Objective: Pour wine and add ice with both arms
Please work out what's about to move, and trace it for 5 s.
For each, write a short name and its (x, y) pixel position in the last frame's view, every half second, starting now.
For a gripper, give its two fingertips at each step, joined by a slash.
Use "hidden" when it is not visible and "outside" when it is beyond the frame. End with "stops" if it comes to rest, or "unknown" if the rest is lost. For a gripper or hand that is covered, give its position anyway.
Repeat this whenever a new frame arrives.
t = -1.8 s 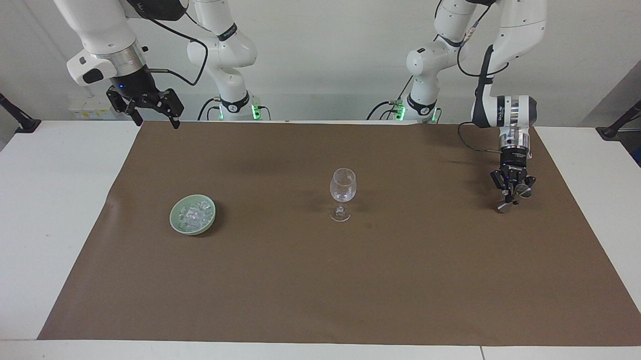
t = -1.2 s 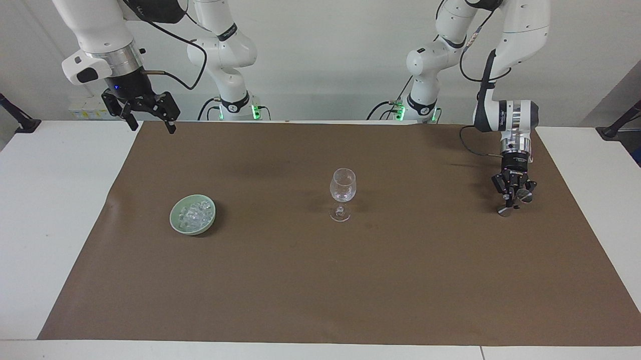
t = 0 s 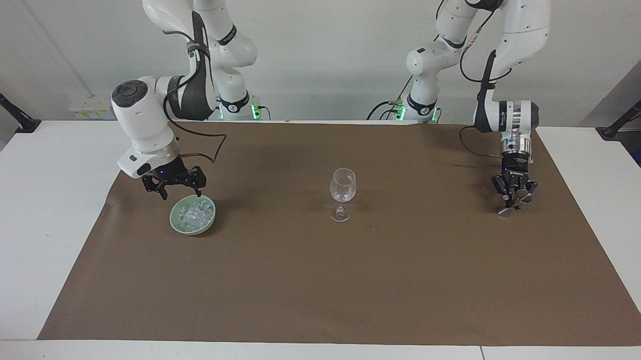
robot's left gripper: (519, 209)/(511, 207) (522, 209)/(508, 206) (529, 207)/(501, 202) (533, 206)/(504, 201) (536, 203)/(506, 198) (540, 197)/(509, 194) (543, 196)/(507, 194) (539, 192)/(500, 190) (529, 192)/(501, 189) (513, 181)/(512, 174) (509, 155)/(525, 146)
robot's right gripper: (166, 197)/(198, 194) (172, 210)/(202, 208) (179, 213)/(203, 211) (180, 213)/(200, 211) (184, 212)/(198, 211) (187, 212)/(195, 212) (182, 212)/(198, 211) (179, 217)/(200, 215) (180, 219)/(201, 216) stops

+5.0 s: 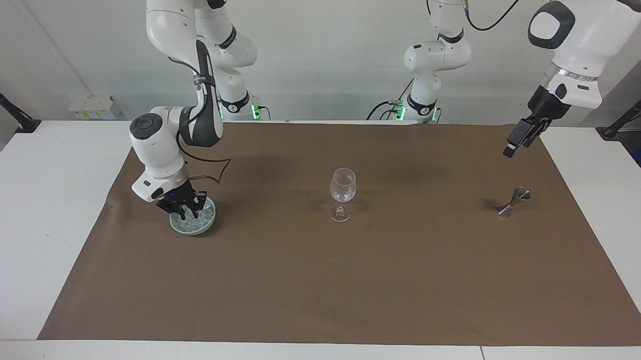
clear ice cube: (188, 214) (182, 202) (183, 196) (202, 162) (232, 145) (254, 144) (296, 145) (318, 151) (331, 158) (339, 161) (340, 169)
robot's left gripper: (508, 154)/(525, 145) (494, 143)/(521, 135) (500, 138)/(531, 133) (501, 138)/(532, 132) (501, 138)/(532, 132) (499, 138)/(530, 133) (492, 140)/(524, 136) (488, 138)/(520, 134) (482, 136)/(513, 133) (478, 135)/(510, 133) (479, 132)/(512, 130)
robot's right gripper: (185, 218)/(196, 217) (178, 203)/(189, 203) (191, 181)/(203, 181) (195, 158)/(207, 159) (231, 146)/(242, 148) (276, 145)/(287, 147) (301, 148)/(312, 149) (313, 155)/(324, 155) (332, 162)/(342, 163) (337, 166)/(348, 166) (338, 172)/(348, 172)

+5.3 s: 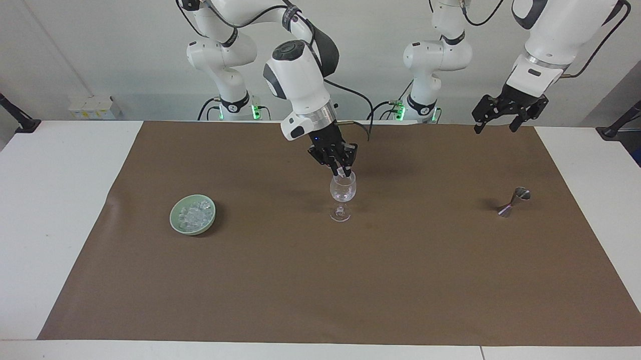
clear ice cube: (342, 172) (345, 176) (342, 194) stops
robot's right gripper: (338, 175)/(348, 175) (336, 172)/(354, 174) (327, 172)/(356, 173) (303, 181)/(334, 183) (268, 179)/(300, 182) (243, 165)/(276, 169) (216, 147)/(250, 154) (182, 136)/(217, 142) (148, 130)/(182, 136) (149, 130)/(182, 136) (150, 124)/(183, 131)

